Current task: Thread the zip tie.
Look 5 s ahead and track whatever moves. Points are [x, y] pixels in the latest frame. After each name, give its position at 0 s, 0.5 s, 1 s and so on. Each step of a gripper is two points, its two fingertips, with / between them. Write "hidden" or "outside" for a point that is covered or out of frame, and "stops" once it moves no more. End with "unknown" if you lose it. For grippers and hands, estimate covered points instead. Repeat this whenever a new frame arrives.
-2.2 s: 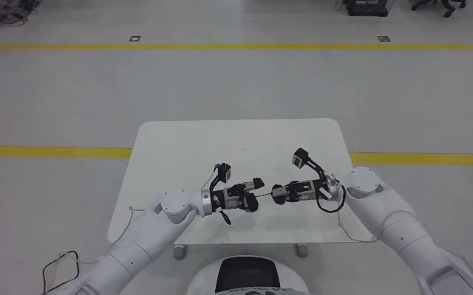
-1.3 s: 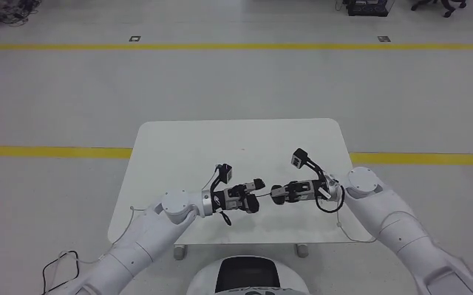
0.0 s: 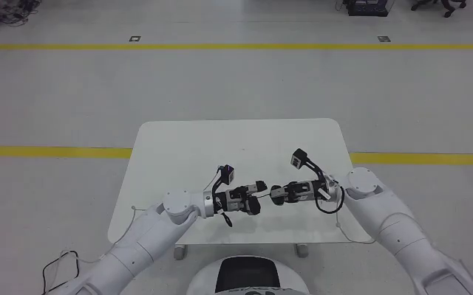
robot's left gripper: [258, 206]/[263, 184] [260, 204]/[265, 186] [264, 201]/[267, 190] [265, 199]/[267, 193] stops

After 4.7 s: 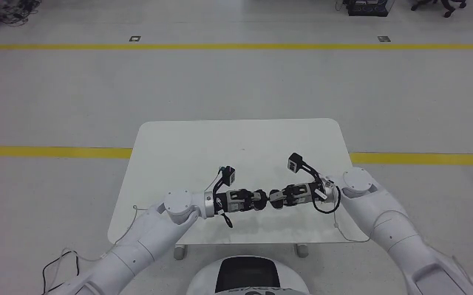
black zip tie: [257, 198] [257, 198] [257, 198] [255, 198] [252, 198] [239, 196] stops
robot's left gripper: [266, 197]/[266, 197] [266, 198]/[267, 196] [267, 198]/[267, 197] [264, 196]/[264, 196] [262, 195]/[262, 195] [246, 192]/[246, 192] stops
robot's right gripper: [268, 199]/[268, 199] [268, 199]/[268, 199] [267, 199]/[267, 199] [273, 188]/[273, 198] [283, 179]/[282, 197] [283, 179]/[282, 197] [287, 172]/[298, 180] [289, 174]/[308, 172] [301, 176]/[324, 161] [298, 181]/[321, 163] [309, 186]/[329, 158]

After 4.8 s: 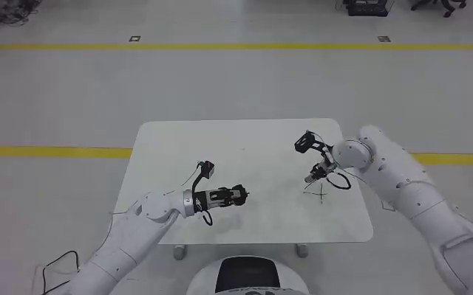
black zip tie: [310, 184] [310, 184] [310, 184] [310, 184] [310, 184] [310, 184] [309, 186] [307, 189] [304, 191] stops
robot's right gripper: [304, 182]/[327, 158] [307, 191]/[325, 161] [305, 193]/[321, 163] [308, 193]/[324, 162] [313, 191]/[327, 165] [313, 192]/[320, 179] [312, 197]/[319, 184] [305, 201]/[311, 189] [306, 202]/[311, 191] [305, 202]/[309, 194] [306, 199]/[308, 195]

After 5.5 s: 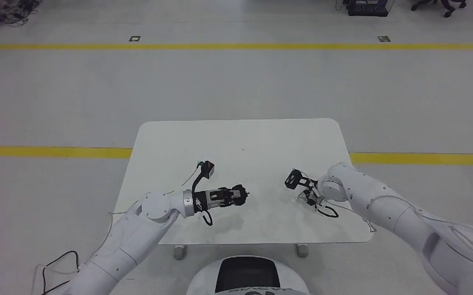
black zip tie: [309, 201] [309, 199] [310, 197] [312, 201] [311, 201] [307, 197] [304, 192] [301, 189] [294, 176] [289, 172] [289, 172]
robot's right gripper: [306, 200]/[308, 197] [307, 198]/[308, 198] [310, 197]/[310, 196] [312, 201]/[313, 201] [311, 201]/[311, 200] [309, 197]/[309, 197] [305, 194]/[305, 194] [298, 188]/[298, 188] [290, 171]/[290, 171] [287, 172]/[287, 172] [291, 167]/[292, 167]

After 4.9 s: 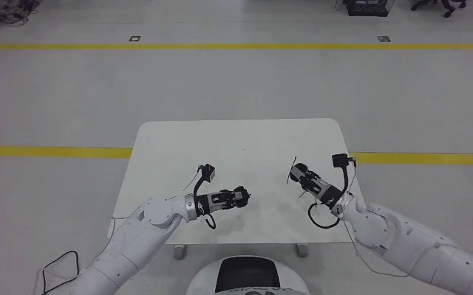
black zip tie: [239, 197] [249, 202] [249, 202] [247, 198] stops
black zip tie: [290, 170] [285, 178] [282, 179] [277, 182] [271, 181] [270, 181] stops
robot's left gripper: [248, 194]/[248, 194] [258, 199]/[258, 198] [258, 198]/[258, 198] [256, 194]/[256, 194] stops
robot's right gripper: [291, 167]/[291, 167] [286, 175]/[286, 175] [282, 176]/[282, 176] [278, 180]/[278, 180] [272, 179]/[272, 179] [271, 178]/[271, 178] [270, 178]/[270, 178] stops

